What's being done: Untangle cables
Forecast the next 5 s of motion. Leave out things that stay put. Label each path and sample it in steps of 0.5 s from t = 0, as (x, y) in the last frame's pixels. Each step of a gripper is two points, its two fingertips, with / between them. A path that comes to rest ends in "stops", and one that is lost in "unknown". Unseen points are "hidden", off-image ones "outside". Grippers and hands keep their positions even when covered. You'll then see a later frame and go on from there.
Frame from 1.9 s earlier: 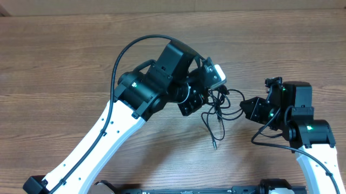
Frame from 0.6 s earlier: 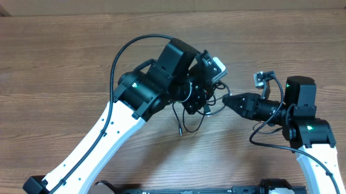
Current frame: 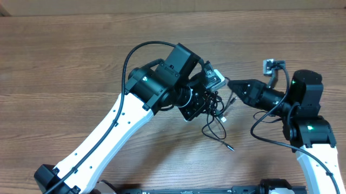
tangled black cables: (216, 112) (223, 110) (227, 110) (224, 117) (214, 123) (209, 119) (217, 114) (216, 111) (218, 115) (219, 118) (220, 119)
robot's left gripper: (207, 106)/(207, 106) (208, 104)/(208, 104) (214, 98)/(214, 98) (216, 112)/(216, 112) (206, 108)/(206, 108) (204, 106)/(203, 106) (212, 103)/(212, 104) (208, 97)/(208, 98) (207, 110)/(207, 110) (214, 128)/(214, 128) (212, 135)/(212, 135)
robot's right gripper: (230, 83)/(230, 83) (257, 96)/(257, 96) (257, 111)/(257, 111) (247, 103)/(257, 109) (240, 107)/(252, 108) (234, 116)/(243, 110) (230, 119)/(236, 113) (231, 117)/(231, 117) (229, 114)/(229, 114) (229, 109)/(229, 109) (230, 104)/(230, 104)

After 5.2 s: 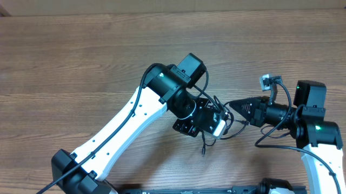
tangled black cables: (221, 120) (223, 124) (225, 129) (226, 129) (231, 120) (248, 86) (251, 69) (245, 64) (234, 61) (239, 64) (247, 77)
robot's left gripper: (212, 135)/(212, 135) (210, 137)/(210, 137) (209, 137)/(209, 138) (214, 131)/(214, 132) (228, 114)/(228, 114) (242, 80)/(242, 80) (259, 64)/(259, 64) (253, 48)/(253, 49) (235, 45)/(235, 45) (241, 59)/(241, 59) (239, 67)/(239, 67)
robot's right gripper: (231, 103)/(231, 103) (244, 102)/(244, 102) (256, 103)/(256, 103) (255, 103)/(265, 111) (251, 101)/(267, 114) (248, 100)/(262, 112) (246, 101)/(260, 112) (245, 100)/(259, 111) (246, 89)/(259, 94) (247, 83)/(256, 74) (236, 82)/(239, 74)

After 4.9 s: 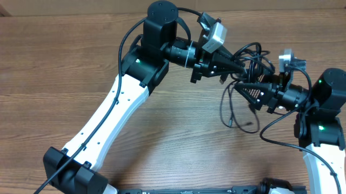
tangled black cables: (249, 77) (241, 80) (237, 84) (237, 91) (232, 100) (230, 106) (229, 107) (219, 101) (220, 96) (224, 77) (236, 84)
robot's left gripper: (242, 69)/(242, 69) (223, 57)/(223, 57) (195, 56)/(201, 68) (197, 58)/(202, 76) (208, 73)/(210, 89) (224, 86)/(223, 110) (223, 98)/(223, 98) (214, 90)/(214, 90) (215, 87)/(215, 87) (219, 70)/(219, 70) (232, 77)/(232, 77)
robot's right gripper: (236, 85)/(241, 73) (237, 78)/(237, 78) (235, 85)/(235, 85) (235, 99)/(235, 99) (229, 113)/(229, 113) (228, 113)/(228, 113) (228, 116)/(228, 113) (225, 123)/(233, 103) (228, 101)/(237, 96) (232, 92)/(235, 98) (236, 89)/(237, 95)

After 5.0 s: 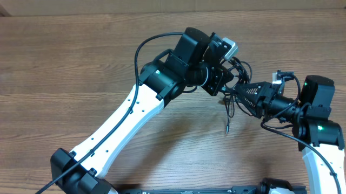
tangled black cables: (236, 84) (236, 85) (231, 87) (230, 89) (230, 90) (230, 92) (232, 91) (232, 90) (232, 91) (231, 92) (225, 94)
robot's left gripper: (232, 77)/(232, 77) (234, 79)/(234, 79) (229, 80)/(229, 80) (218, 78)/(219, 78) (218, 80)/(218, 80) (231, 87)/(231, 87) (232, 88)/(232, 88) (235, 89)/(235, 89) (236, 89)/(236, 89) (238, 89)/(238, 89) (220, 85)/(220, 85)
robot's right gripper: (236, 89)/(237, 95) (239, 90)/(239, 90) (239, 93)/(239, 93) (244, 101)/(244, 101) (240, 95)/(245, 105) (235, 92)/(238, 100) (236, 94)/(237, 98) stops

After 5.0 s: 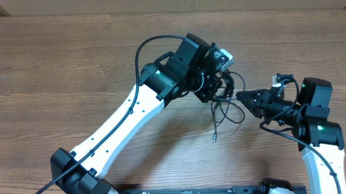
tangled black cables: (225, 94) (213, 91) (210, 88) (218, 90) (223, 94) (226, 98) (226, 100) (222, 100) (218, 100) (216, 99) (215, 96)
robot's left gripper: (220, 85)/(220, 85) (200, 72)/(200, 72) (205, 76)/(205, 76) (216, 81)/(216, 81) (221, 84)/(221, 84) (228, 90)/(228, 90) (223, 85)/(223, 85) (213, 82)/(213, 82) (202, 76)/(202, 76) (198, 77)/(198, 76) (197, 76)/(197, 76)
robot's right gripper: (237, 96)/(237, 96) (238, 96)/(238, 96) (235, 90)/(241, 101) (231, 94)/(240, 97) (231, 98)/(239, 92) (235, 95)/(236, 94) (235, 97)/(235, 97) (234, 97)/(234, 97) (234, 98)/(234, 98) (242, 98)/(242, 98) (240, 96)/(248, 98)

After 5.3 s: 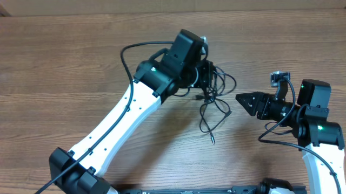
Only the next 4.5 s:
tangled black cables: (214, 94) (221, 96) (228, 97) (232, 98) (233, 98) (236, 98) (231, 98) (220, 97) (209, 95) (194, 92)
robot's left gripper: (211, 76)/(211, 76) (225, 81)/(225, 81) (231, 83)/(231, 83) (234, 87)/(235, 87) (235, 89)/(235, 89) (236, 90)/(236, 90) (230, 86)/(230, 86) (207, 79)/(207, 79) (185, 76)/(185, 76) (190, 79)/(191, 79)
robot's right gripper: (238, 97)/(245, 98) (237, 97)/(245, 97) (239, 97)/(254, 98) (244, 96)/(261, 101) (242, 87)/(258, 90) (249, 93)/(266, 104) (247, 103)/(264, 116) (245, 103)/(263, 116) (249, 104)/(267, 118) (242, 104)/(261, 116)

